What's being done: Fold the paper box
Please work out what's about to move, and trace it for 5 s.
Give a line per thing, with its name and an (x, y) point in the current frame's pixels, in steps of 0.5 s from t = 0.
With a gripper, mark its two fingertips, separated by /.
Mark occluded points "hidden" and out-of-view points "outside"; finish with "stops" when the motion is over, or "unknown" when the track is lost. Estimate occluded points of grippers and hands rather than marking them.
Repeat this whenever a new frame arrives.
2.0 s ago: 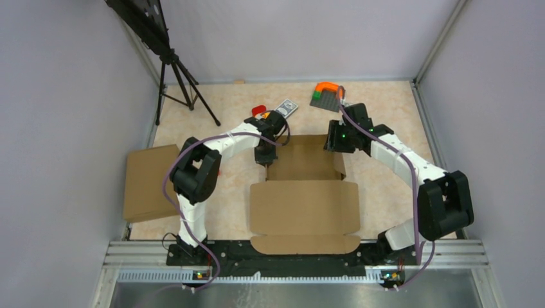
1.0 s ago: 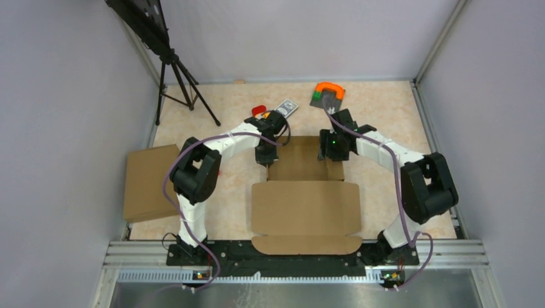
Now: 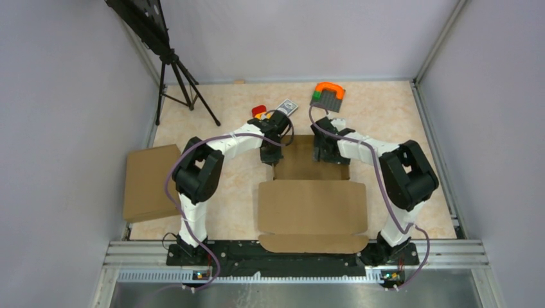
robot's right gripper: (322, 159)/(343, 161) (320, 155)/(341, 158) (320, 154)/(342, 154) (319, 153)/(340, 154) (316, 158)/(335, 158) (320, 161)/(330, 160) (322, 156)/(330, 155) (331, 149)/(352, 147) (337, 162)/(348, 161) (341, 159)/(341, 159) (338, 157)/(348, 156)

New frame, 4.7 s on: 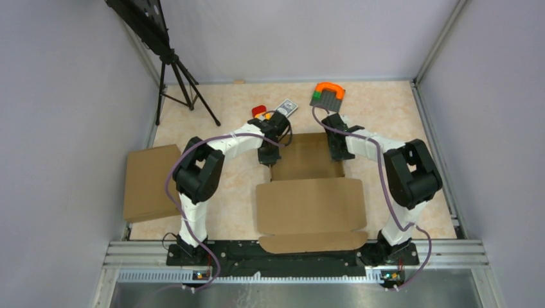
robot's left gripper: (270, 166)/(270, 166) (268, 166)/(268, 166) (267, 167)/(267, 167) (266, 167)/(266, 167) (267, 167)/(267, 167) (267, 167)/(267, 167) (266, 168)/(266, 168) (267, 168)/(267, 168) (262, 170)/(265, 170) (254, 169)/(268, 169) (250, 162)/(270, 162)
robot's right gripper: (339, 158)/(347, 157) (335, 157)/(351, 155) (333, 154)/(349, 153) (331, 147)/(345, 146) (333, 146)/(334, 146) (327, 146)/(342, 145) (334, 166)/(350, 166) (337, 182)/(338, 182) (338, 181)/(338, 181) (334, 180)/(343, 180) (328, 167)/(343, 166)

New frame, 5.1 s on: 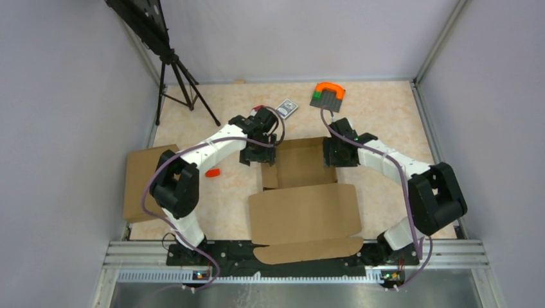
brown cardboard box with hinged lid: (303, 203) (298, 202) (293, 200) (290, 198) (288, 197) (290, 197) (292, 197) (294, 195) (289, 190) (281, 193) (282, 195)
robot's left gripper: (251, 164)/(269, 164) (259, 167)/(259, 167) (260, 160)/(260, 160) (263, 155)/(263, 155) (263, 155)/(263, 155) (265, 154)/(265, 154) (267, 154)/(267, 154) (275, 151)/(275, 151) (285, 140)/(285, 140) (294, 145)/(294, 145) (308, 154)/(308, 154)
robot's right gripper: (328, 164)/(344, 164) (329, 159)/(344, 159) (335, 168)/(356, 170) (330, 193)/(347, 196) (330, 202)/(335, 203) (329, 194)/(329, 194) (319, 184)/(335, 186) (333, 153)/(352, 154) (338, 144)/(358, 145) (331, 147)/(348, 148) (335, 161)/(345, 163)

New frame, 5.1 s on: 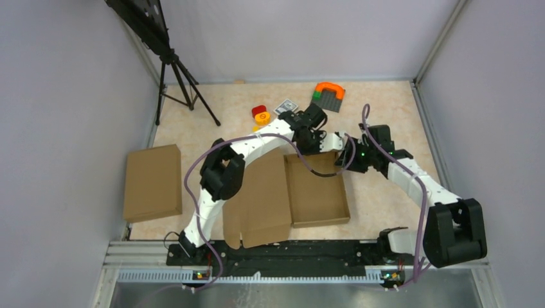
brown cardboard box with hinged lid: (283, 196) (283, 196) (283, 194) (283, 194) (283, 194) (283, 194) (283, 194) (281, 177) (279, 157) (284, 148) (301, 164)
small yellow block: hidden hidden hidden hidden (229, 145) (229, 145) (229, 145) hidden hidden hidden (221, 133)
robot's left gripper: (309, 155)/(309, 155) (310, 153)/(310, 160) (303, 130)/(312, 152) (253, 172)/(275, 181) (257, 210)/(277, 211) (261, 223)/(280, 223) (262, 224)/(282, 224) (262, 224)/(282, 224) (262, 219)/(282, 220) (252, 193)/(272, 191) (236, 172)/(253, 162)
robot's right gripper: (335, 164)/(343, 167) (337, 170)/(340, 171) (338, 171)/(341, 172) (339, 157)/(356, 161) (308, 147)/(321, 133) (306, 160)/(309, 145) (307, 161)/(308, 151) (312, 155)/(312, 155) (323, 153)/(323, 153) (332, 150)/(332, 150) (341, 185)/(341, 185)

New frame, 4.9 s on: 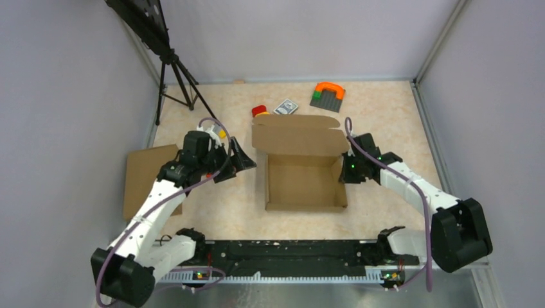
brown cardboard box with hinged lid: (302, 163) (299, 168) (299, 168) (300, 164) (304, 169) (303, 171) (300, 171) (299, 170) (298, 167) (297, 159) (296, 154)
robot's left gripper: (237, 173)/(255, 164) (240, 168)/(258, 158) (248, 149)/(259, 143) (263, 142)/(263, 142) (266, 146)/(266, 146) (267, 148)/(267, 148) (264, 148)/(264, 148) (263, 148)/(263, 148) (260, 147)/(260, 147) (263, 139)/(263, 139) (258, 143)/(271, 142)
robot's right gripper: (340, 180)/(340, 180) (337, 187)/(337, 187) (337, 187)/(337, 187) (336, 185)/(336, 185) (331, 187)/(338, 187) (327, 182)/(346, 184) (333, 168)/(356, 172) (334, 159)/(351, 164) (330, 153)/(337, 155) (334, 144)/(334, 144) (338, 141)/(338, 141)

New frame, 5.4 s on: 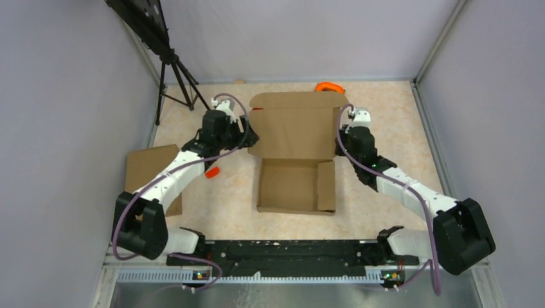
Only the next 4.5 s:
robot's left gripper: (243, 140)/(259, 137) (248, 90)/(267, 89) (265, 81)/(280, 84) (279, 103)/(285, 107) (286, 114)/(286, 114) (282, 103)/(282, 103) (286, 105)/(286, 105) (290, 109)/(290, 109) stops
robot's right gripper: (337, 138)/(337, 138) (337, 140)/(338, 140) (336, 143)/(336, 143) (336, 141)/(337, 141) (329, 144)/(344, 141) (329, 152)/(342, 150) (322, 187)/(333, 190) (313, 186)/(325, 185) (327, 164)/(343, 163) (345, 157)/(357, 155)

